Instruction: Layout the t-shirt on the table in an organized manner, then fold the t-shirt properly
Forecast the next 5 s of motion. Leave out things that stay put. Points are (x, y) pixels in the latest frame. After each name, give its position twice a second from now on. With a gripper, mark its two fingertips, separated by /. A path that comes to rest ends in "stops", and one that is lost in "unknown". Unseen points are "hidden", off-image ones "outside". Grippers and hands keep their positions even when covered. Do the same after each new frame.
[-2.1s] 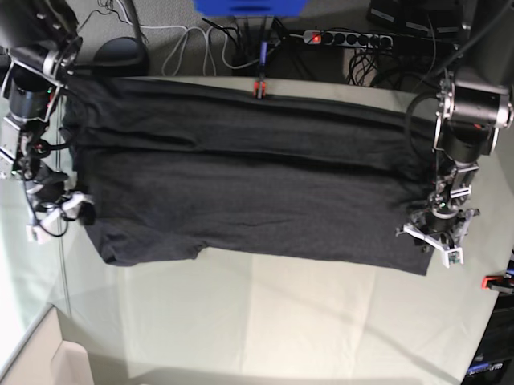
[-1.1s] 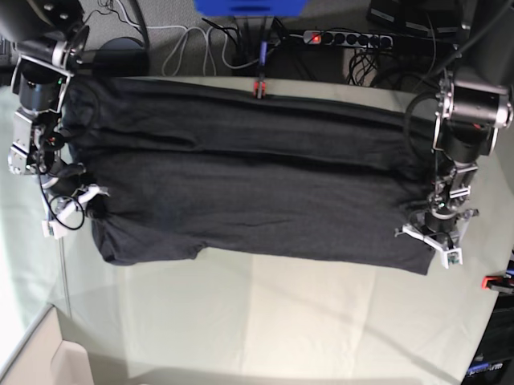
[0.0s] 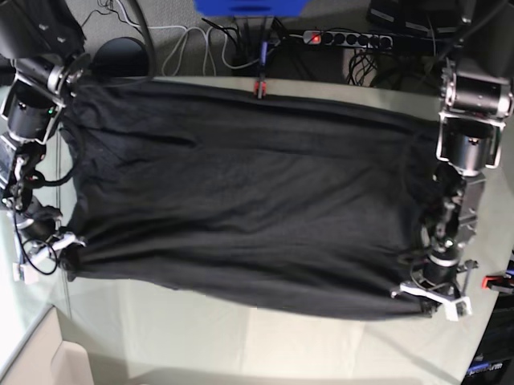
black t-shirt with colorful print: (248, 197) (248, 197) (249, 181) (246, 165) (242, 152) (241, 149) (241, 149) (241, 149) (241, 149) (243, 149) (247, 148)
robot's left gripper: (428, 310)/(427, 310) (443, 324)/(443, 324) (442, 290)/(442, 290) (452, 242)/(452, 242) (459, 206)/(458, 206) (456, 193)/(456, 193) (461, 168)/(447, 175) (463, 162)/(448, 170) (483, 161)/(468, 170) (484, 163)/(469, 172) (498, 177)/(482, 189)
robot's right gripper: (74, 264)/(72, 263) (67, 275)/(65, 274) (69, 225)/(67, 225) (79, 184)/(77, 184) (67, 146)/(65, 145) (74, 126)/(72, 125) (68, 125)/(50, 122) (55, 155)/(37, 150) (111, 205)/(91, 204) (106, 202)/(104, 202) (91, 186)/(89, 187)

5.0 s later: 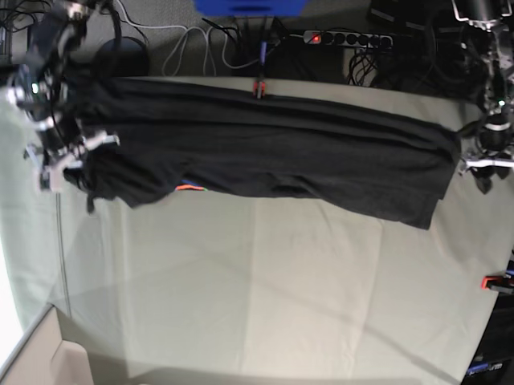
black t-shirt with colorful print: (247, 148) (247, 146) (248, 145) (248, 145) (248, 145) (248, 145) (245, 145) (241, 144) (214, 143) (203, 140) (197, 140)
robot's left gripper: (498, 177)/(482, 189) (498, 181)/(475, 200) (491, 176)/(469, 196) (481, 179)/(458, 198) (461, 182)/(432, 200) (455, 177)/(429, 192) (441, 186)/(437, 188) (426, 191)/(422, 192) (295, 184)/(289, 182) (237, 164)/(232, 161) (205, 167)/(200, 164)
robot's right gripper: (91, 186)/(89, 187) (100, 134)/(98, 134) (88, 125)/(86, 125) (81, 126)/(61, 123) stops

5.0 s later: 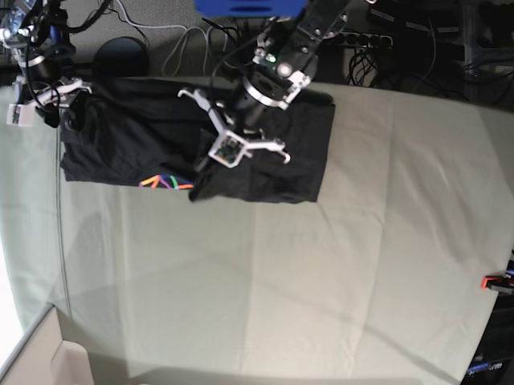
black t-shirt with colorful print: (197, 140) (195, 139) (195, 139) (195, 139) (195, 139) (196, 139) (197, 139) (199, 139) (206, 139) (223, 141) (244, 143)
robot's left gripper: (205, 167)/(200, 164) (203, 169)/(177, 151) (257, 160)/(244, 152) (195, 122)/(189, 115) (264, 158)/(256, 152) (345, 172)/(337, 168) (345, 173)/(337, 170) (365, 188)/(357, 185) (392, 188)/(384, 186) (412, 178)/(404, 176) (447, 170)/(438, 170)
robot's right gripper: (78, 126)/(58, 122) (78, 126)/(58, 122) (77, 126)/(57, 123) (77, 127)/(57, 123) (77, 133)/(57, 129) (83, 132)/(64, 128) (100, 132)/(82, 127) (100, 128)/(97, 127) (99, 143)/(95, 143) (151, 164)/(145, 166) (222, 160)/(217, 163)

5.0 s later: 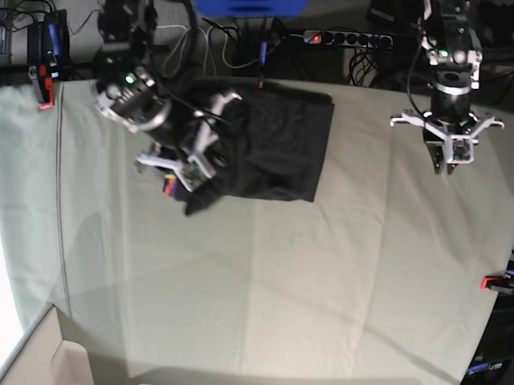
black t-shirt with colorful print: (244, 143) (255, 144) stops
robot's left gripper: (447, 170)/(438, 170) (450, 175)/(442, 176) (474, 172)/(466, 172) (474, 179)/(465, 180) (471, 172)/(463, 173) (472, 172)/(464, 173) (472, 172)/(463, 172) (502, 161)/(461, 169) (496, 160)/(455, 169) (502, 157)/(462, 167) (500, 157)/(460, 166)
robot's right gripper: (222, 160)/(217, 163) (268, 164)/(264, 168) (272, 163)/(268, 167) (302, 135)/(282, 160) (246, 180)/(222, 200) (193, 197)/(192, 197) (257, 129)/(256, 130) (241, 143)/(240, 144) (303, 111)/(302, 112) (291, 148)/(291, 149) (309, 148)/(309, 149)

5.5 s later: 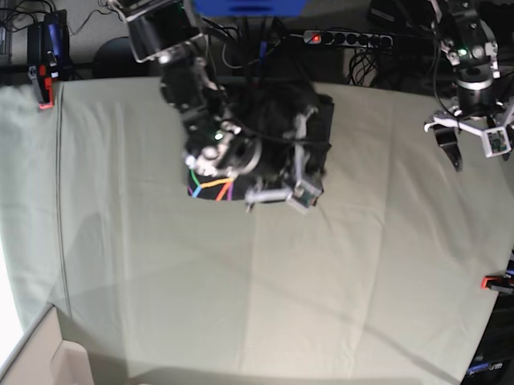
black t-shirt with colorful print: (259, 144) (259, 143) (259, 143) (259, 143) (259, 143) (259, 143) (259, 143) (258, 143) (255, 149) (248, 165) (234, 173)
robot's left gripper: (500, 157)/(460, 166) (497, 154)/(456, 164) (496, 153)/(455, 164) (413, 179)/(355, 181) (355, 163)/(303, 163) (358, 156)/(312, 160) (336, 144)/(290, 144) (314, 147)/(290, 146) (302, 163)/(294, 162) (272, 205)/(266, 199) (250, 211)/(246, 203)
robot's right gripper: (316, 171)/(315, 172) (288, 193)/(288, 194) (301, 195)/(300, 195) (226, 232)/(225, 233) (137, 196)/(136, 196) (138, 190)/(137, 190) (139, 187)/(138, 187) (139, 187)/(138, 187) (109, 188)/(108, 189) (93, 183)/(92, 183) (79, 178)/(78, 179)

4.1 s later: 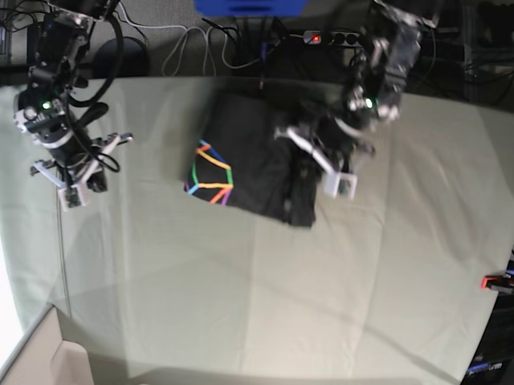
black t-shirt with colorful print: (259, 157) (246, 166) (232, 174) (218, 183) (212, 188) stops
robot's left gripper: (304, 174)/(296, 172) (265, 203)/(259, 197) (255, 210)/(251, 203) (221, 220)/(218, 212) (209, 226)/(204, 211) (216, 298)/(195, 259) (389, 290)/(350, 278) (489, 174)/(449, 171) (487, 141)/(448, 142) (450, 108)/(450, 108) (415, 53)/(415, 53)
robot's right gripper: (103, 187)/(102, 187) (92, 181)/(91, 181) (78, 177)/(77, 177) (81, 166)/(80, 166) (82, 162)/(81, 162) (83, 164)/(82, 164) (123, 185)/(121, 186) (228, 172)/(227, 173) (230, 143)/(229, 143) (164, 182)/(163, 183) (143, 83)/(142, 84)

